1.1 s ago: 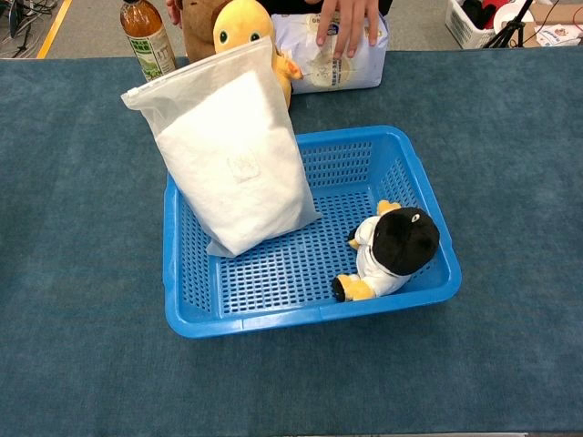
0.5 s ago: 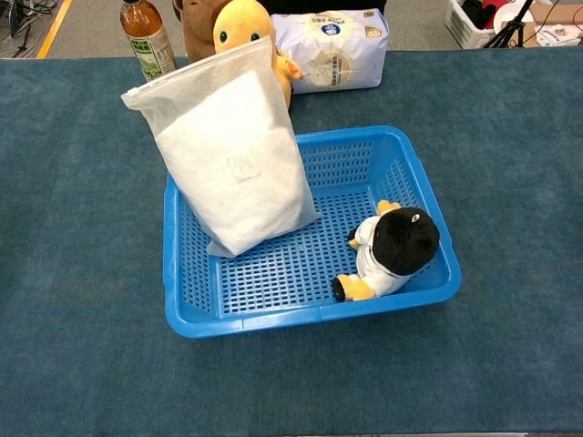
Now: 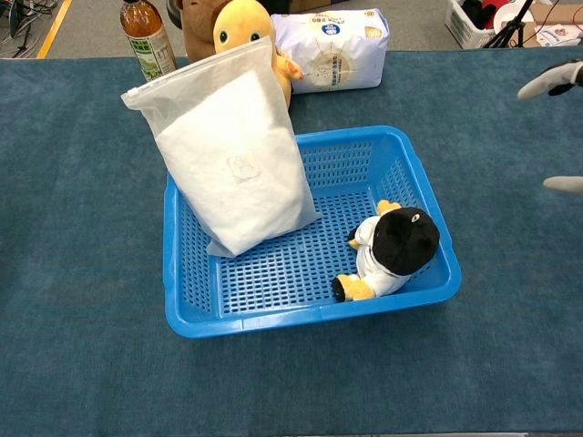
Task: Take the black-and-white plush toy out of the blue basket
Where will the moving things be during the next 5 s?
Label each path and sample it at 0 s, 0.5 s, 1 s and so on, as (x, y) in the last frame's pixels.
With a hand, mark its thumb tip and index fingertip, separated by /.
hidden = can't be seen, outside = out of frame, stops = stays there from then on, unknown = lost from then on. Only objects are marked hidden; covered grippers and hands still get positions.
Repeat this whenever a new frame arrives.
black-and-white plush toy: (388, 250) (388, 250) (388, 250) (388, 250) (388, 250) (388, 251) (388, 249) (391, 227) (401, 177) (522, 113) (578, 218)
robot hand: (545, 183)/(519, 96) (494, 215)/(446, 135) (456, 245)/(396, 163) (442, 259)/(378, 181) (430, 262)/(363, 191) (425, 264)/(370, 207) (424, 261)/(386, 213) (428, 238)/(402, 190) (438, 191)/(418, 137) (578, 139)/(565, 74) outside

